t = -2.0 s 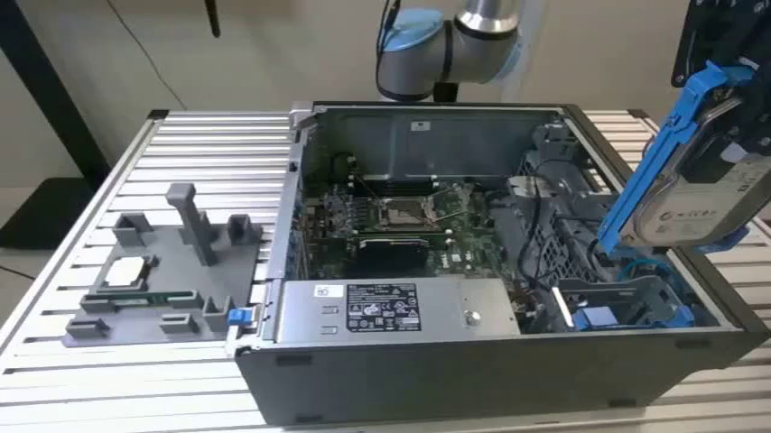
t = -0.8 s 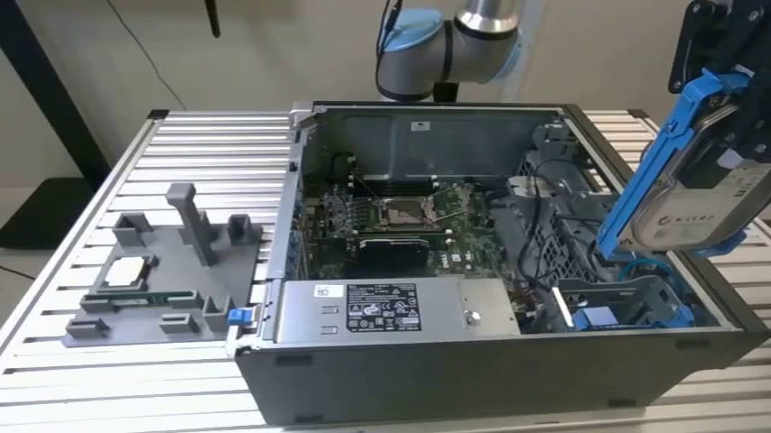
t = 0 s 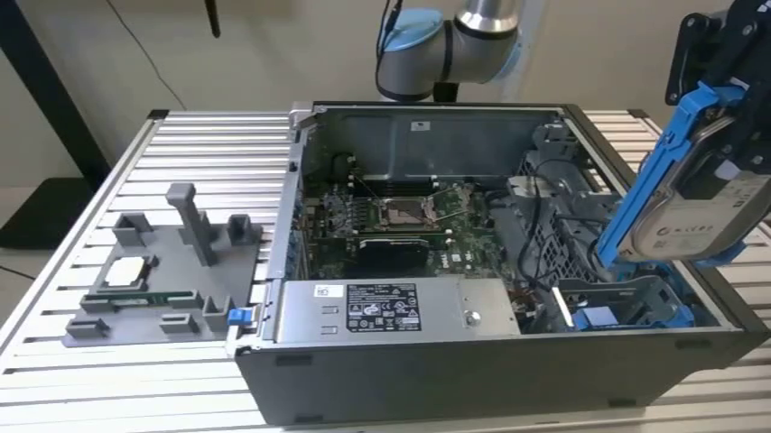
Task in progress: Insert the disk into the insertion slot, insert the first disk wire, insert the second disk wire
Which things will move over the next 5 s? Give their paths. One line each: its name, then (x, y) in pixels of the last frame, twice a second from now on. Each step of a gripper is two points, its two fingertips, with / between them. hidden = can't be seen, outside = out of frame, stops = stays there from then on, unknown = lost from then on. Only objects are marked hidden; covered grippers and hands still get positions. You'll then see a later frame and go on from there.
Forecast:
hard disk in blue caddy: (714, 184) (713, 188) (713, 188) (713, 189) (711, 191) (709, 193) (707, 194) (705, 197) (703, 200) (700, 203) (697, 205)
gripper: (694, 186)/(694, 186) (695, 189)/(695, 189) (695, 189)/(695, 189) (693, 190)/(693, 190) (690, 193)/(690, 193) (689, 193)/(689, 193) (687, 195)/(687, 195) (685, 198)/(685, 198) (682, 200)/(682, 200) (679, 203)/(679, 203) (676, 205)/(676, 205)

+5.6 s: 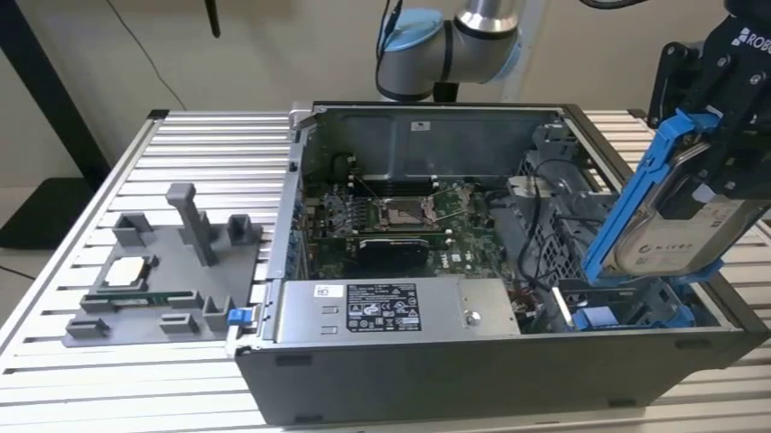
hard disk in blue caddy: (694, 207) (686, 212) (682, 215) (681, 216) (677, 221) (675, 223) (672, 227) (668, 228) (665, 231) (661, 233) (658, 236)
gripper: (673, 208)/(673, 208) (667, 213)/(667, 213) (661, 217)/(661, 217) (661, 217)/(661, 217) (657, 221)/(657, 221) (656, 224)/(656, 224) (653, 229)/(653, 229) (648, 229)/(648, 229) (647, 232)/(647, 232) (643, 234)/(643, 234) (639, 237)/(639, 237)

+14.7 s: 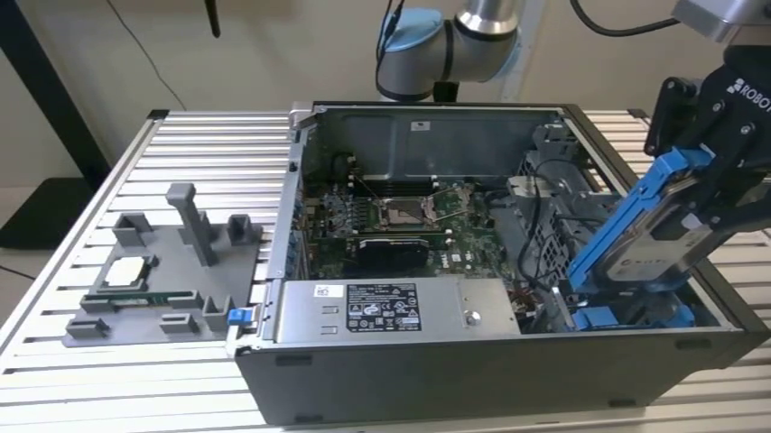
hard disk in blue caddy: (677, 225) (682, 229) (681, 232) (673, 235) (665, 239) (657, 242) (650, 245) (633, 269) (600, 326) stops
gripper: (663, 227)/(663, 227) (671, 230)/(671, 230) (667, 235)/(667, 235) (658, 240)/(658, 240) (651, 241)/(651, 241) (644, 244)/(644, 244) (635, 246)/(635, 246) (625, 240)/(634, 253) (621, 190)/(674, 266) (626, 177)/(681, 253) (624, 174)/(677, 249)

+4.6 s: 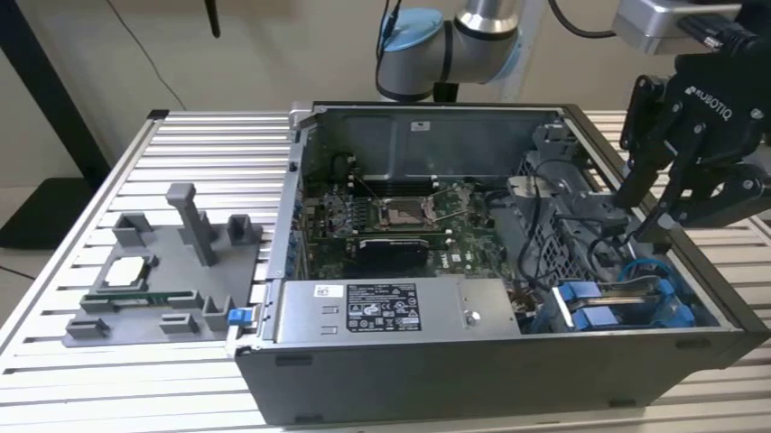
gripper: (626, 175)/(681, 251) (623, 176)/(676, 250) (616, 181)/(666, 253) (610, 184)/(657, 256) (611, 186)/(658, 257) (608, 189)/(657, 259) (604, 193)/(651, 263) (602, 190)/(649, 261) (601, 184)/(646, 255) (604, 181)/(651, 252) (608, 184)/(656, 256)

